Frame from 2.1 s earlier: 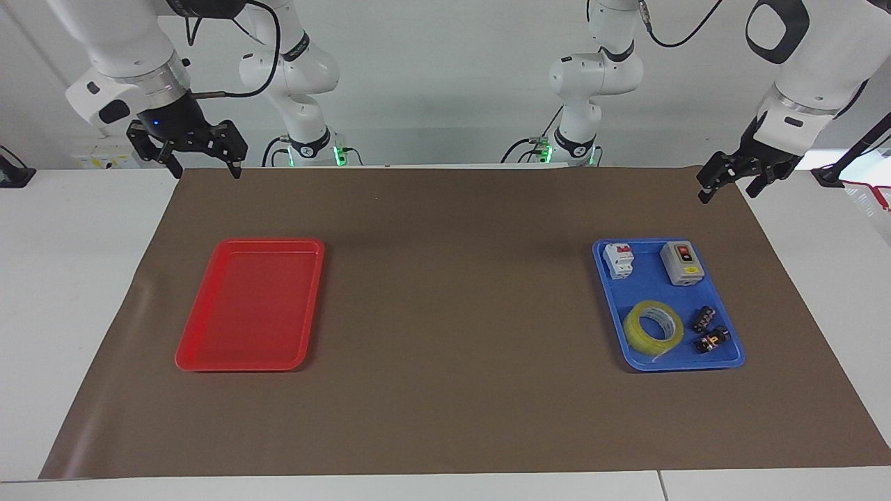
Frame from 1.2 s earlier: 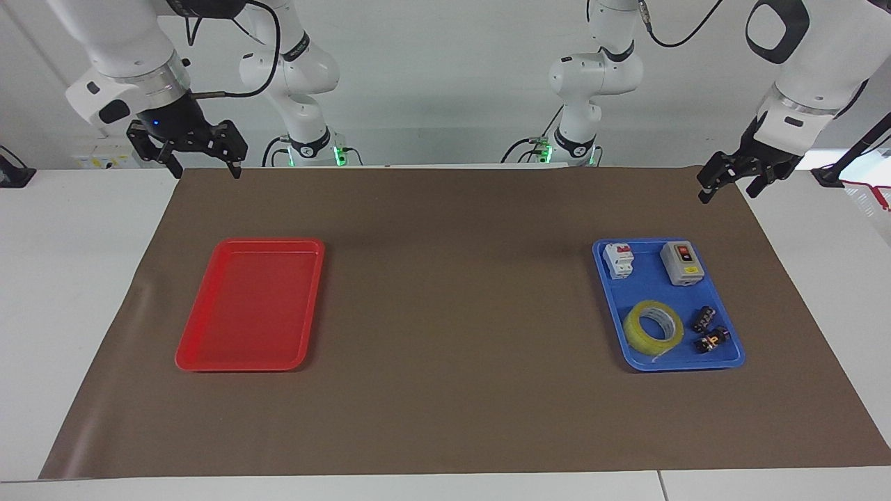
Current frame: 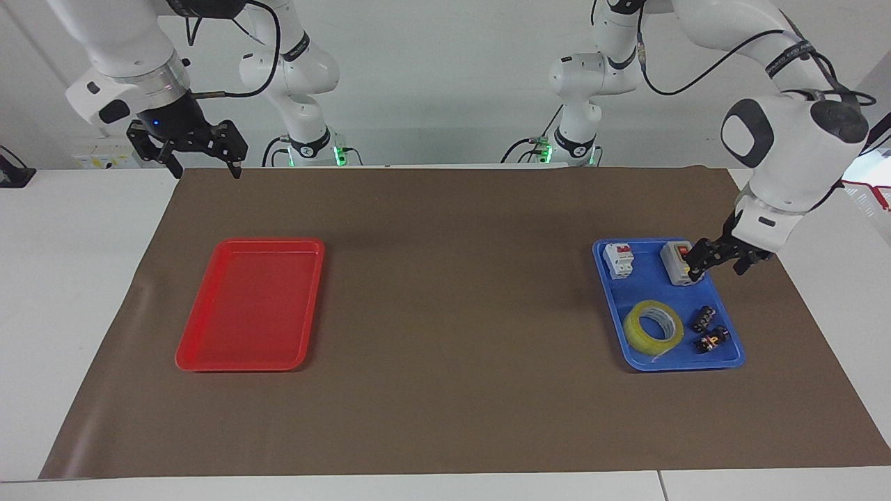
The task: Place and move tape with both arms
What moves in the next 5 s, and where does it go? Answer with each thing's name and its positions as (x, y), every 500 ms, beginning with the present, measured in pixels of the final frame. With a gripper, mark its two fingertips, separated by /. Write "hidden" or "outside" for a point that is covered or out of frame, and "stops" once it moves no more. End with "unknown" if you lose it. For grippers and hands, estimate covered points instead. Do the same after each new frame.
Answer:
yellow tape roll: (653, 327) (653, 327) (653, 327) (659, 312) (588, 306) (498, 299) (449, 290) stops
robot's left gripper: (696, 277)/(739, 271) (676, 324)/(716, 318) (665, 331)/(688, 327) (677, 319)/(685, 318) (622, 306)/(631, 305) (500, 297)/(508, 295) (464, 288)/(472, 287) (459, 287)/(473, 285) (508, 288)/(549, 281) (601, 267)/(644, 260) (681, 224)/(726, 219)
robot's right gripper: (181, 174)/(235, 174) (181, 174)/(235, 174) (181, 174)/(235, 174) (181, 174)/(235, 174) (181, 174)/(235, 174) (181, 174)/(235, 174) (181, 174)/(235, 174) (181, 174)/(235, 174) (181, 174)/(235, 174) (198, 188)/(251, 187) (307, 224)/(357, 218)

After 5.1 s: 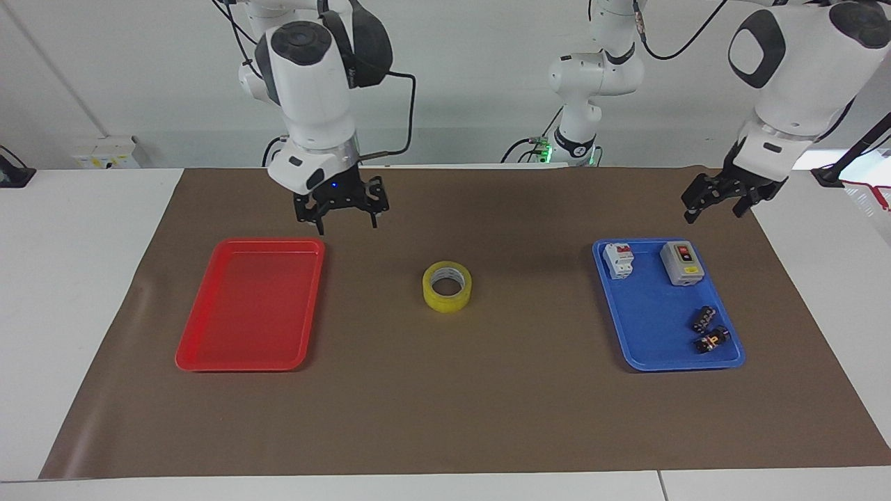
yellow tape roll: (447, 287) (447, 287) (447, 287) (447, 287) (444, 286) (405, 281) (295, 282) (261, 289) stops
robot's left gripper: (695, 218)/(741, 212) (725, 199)/(770, 193) (717, 201)/(762, 196) stops
robot's right gripper: (326, 233)/(374, 227) (398, 270)/(438, 264) (413, 292)/(450, 284) (413, 296)/(447, 288) (424, 297)/(432, 295) (380, 287)/(390, 286) (264, 291)/(275, 290) (234, 299)/(244, 297) stops

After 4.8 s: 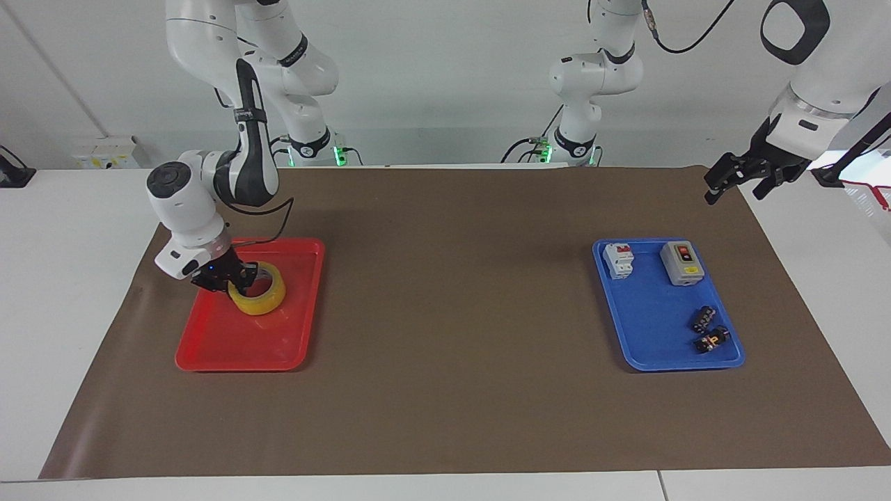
robot's right gripper: (233, 297)/(242, 296) (205, 302)/(243, 297) (198, 274)/(246, 275) (187, 207)/(240, 210) (184, 174)/(236, 178) (182, 164)/(236, 168) stops

